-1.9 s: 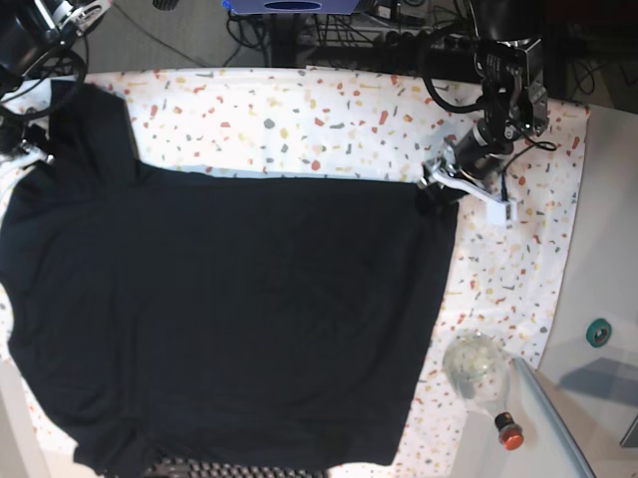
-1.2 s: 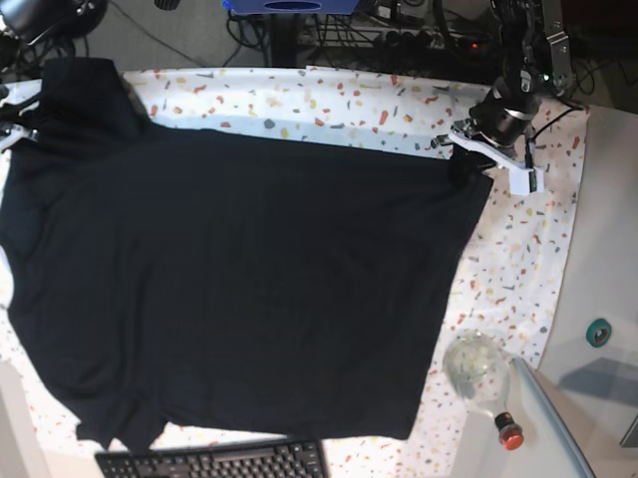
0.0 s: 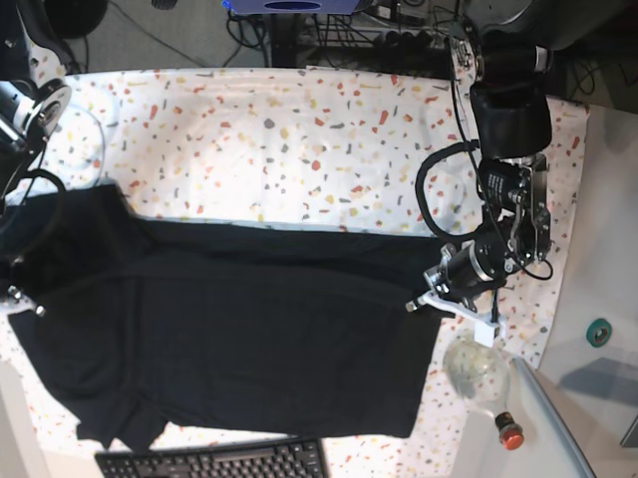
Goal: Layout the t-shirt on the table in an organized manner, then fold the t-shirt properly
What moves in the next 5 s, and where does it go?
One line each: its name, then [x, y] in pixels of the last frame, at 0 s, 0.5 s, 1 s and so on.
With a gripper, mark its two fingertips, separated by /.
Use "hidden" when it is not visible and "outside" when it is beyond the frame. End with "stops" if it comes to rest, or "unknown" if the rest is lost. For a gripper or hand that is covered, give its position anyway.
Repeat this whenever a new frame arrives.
robot's left gripper: [420, 307]/[420, 307] [406, 314]/[405, 314] [424, 315]/[401, 324] [504, 239]/[467, 258] [507, 184]/[507, 184] [506, 185]/[506, 185] [506, 184]/[506, 184] [506, 184]/[506, 184] [499, 171]/[499, 171] [492, 210]/[457, 230] [471, 252]/[446, 274]
robot's right gripper: [29, 304]/[29, 303] [34, 303]/[34, 303] [32, 311]/[22, 300] [45, 211]/[37, 197] [45, 209]/[40, 195] [46, 209]/[42, 194] [36, 210]/[36, 210] [27, 289]/[27, 289] [40, 339]/[38, 330] [10, 301]/outside outside

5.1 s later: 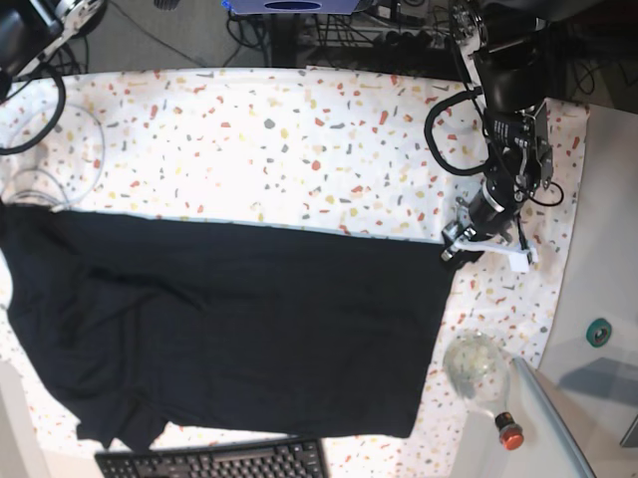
black t-shirt: [216, 324] [216, 323] [216, 323] [217, 323] [223, 321] [224, 321] [225, 321] [229, 320] stops
white cable loop: [54, 159] [54, 159] [54, 159] [54, 159] [55, 158] [55, 156] [55, 156] [80, 165] stops
robot's left gripper: [462, 250]/[449, 262] [455, 249]/[454, 250] [456, 249]/[455, 250] [456, 248]/[455, 249] [461, 250]/[460, 251] [465, 249]/[464, 250] stops
robot's right gripper: outside outside [7, 237]/[3, 212] [13, 238]/[9, 213] [11, 234]/[5, 209] [9, 177]/outside [12, 171]/outside [30, 205]/[18, 184] [26, 195]/[18, 184] [26, 198]/[17, 187] [20, 194]/[18, 192]

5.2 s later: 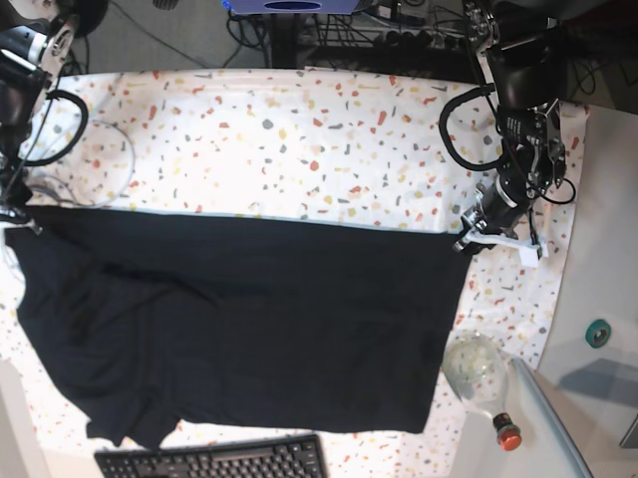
black t-shirt: [230, 320] [230, 320] [236, 315] [235, 315] [236, 315] [237, 314] [240, 312] [241, 312] [243, 305] [248, 287] [252, 269]
white cable loop: [83, 168] [17, 164] hidden hidden hidden hidden hidden hidden hidden hidden hidden
robot's left gripper: [469, 246]/[468, 247] [470, 247]/[469, 248] [474, 239]/[473, 240] [471, 241]/[470, 242] [472, 241]/[470, 241] [472, 238]/[471, 239] [478, 233]/[477, 234] [479, 233]/[478, 233] [480, 233]/[479, 234] [480, 233]/[479, 234] [497, 196]/[496, 197]
robot's right gripper: [18, 192]/[16, 189] outside outside outside outside outside [1, 201]/[3, 169] [8, 202]/[12, 171] [20, 220]/[17, 190] [34, 223]/[30, 205] [28, 183]/[28, 182]

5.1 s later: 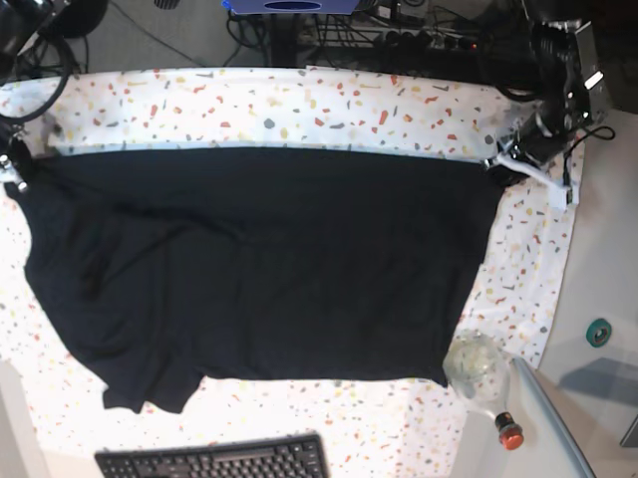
black t-shirt: [253, 266] [255, 225] [254, 222] [254, 221] [254, 221] [254, 221] [254, 221] [258, 219] stops
robot's left gripper: [502, 181]/[501, 181] [500, 130]/[499, 131] [501, 126]/[499, 127] [574, 124]/[544, 138] [559, 159]/[558, 160] [554, 147]/[554, 147] [540, 147]/[539, 147] [533, 148]/[533, 148] [531, 152]/[531, 152] [538, 150]/[538, 150] [540, 147]/[540, 147]
robot's right gripper: [24, 179]/[23, 178] [25, 140]/[25, 139] [22, 135]/[21, 134] outside [22, 300]/[5, 283] [41, 272]/[19, 257] [43, 264]/[42, 263] [31, 231]/[30, 230] [40, 254]/[28, 244] [87, 297]/[67, 283] [80, 283]/[60, 270]

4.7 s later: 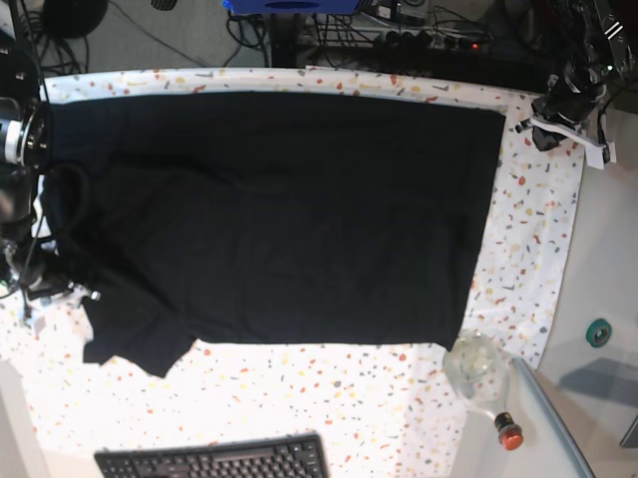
black t-shirt: [262, 219] [262, 219] [257, 220] [256, 220] [254, 220] [252, 213] [251, 202] stops
robot's left gripper: [540, 146]/[540, 146] [540, 149]/[540, 149] [541, 193]/[541, 193] [509, 257]/[471, 272] [469, 273]/[451, 279] [460, 255]/[458, 255] [465, 209]/[464, 209] [523, 208]/[488, 224] [505, 271]/[471, 283] [493, 272]/[465, 283] [468, 285]/[467, 285]
robot's right gripper: [88, 294]/[67, 282] [76, 280]/[63, 273] [61, 307]/[60, 306] [65, 314]/[64, 314] [52, 313]/[51, 312] stops

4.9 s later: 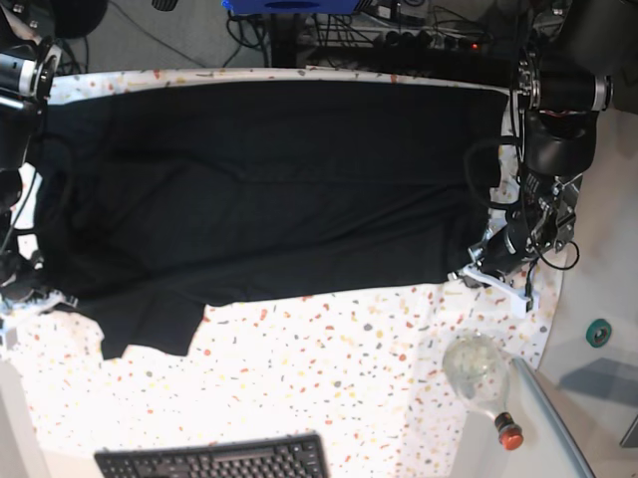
black t-shirt: [249, 198] [250, 210] [251, 212] [249, 207] [246, 193] [244, 181] [243, 169] stops
robot's left gripper: [468, 277]/[466, 277] [467, 336]/[465, 336] [465, 338]/[464, 338] [486, 325]/[484, 325] [487, 285]/[486, 285] [504, 243]/[502, 243] [497, 218]/[496, 218] [492, 187]/[490, 187] [486, 181]/[477, 181] [503, 203]/[503, 203] [478, 172]/[478, 172]
robot's right gripper: [48, 312]/[48, 312] [47, 328]/[46, 327] [73, 335]/[72, 335] [50, 330]/[49, 330] [27, 310]/[26, 309] [19, 273]/[18, 273] [25, 233]/[24, 233] [31, 212]/[30, 212] [34, 215]/[19, 211] [33, 249]/[33, 249] [28, 225]/[28, 225]

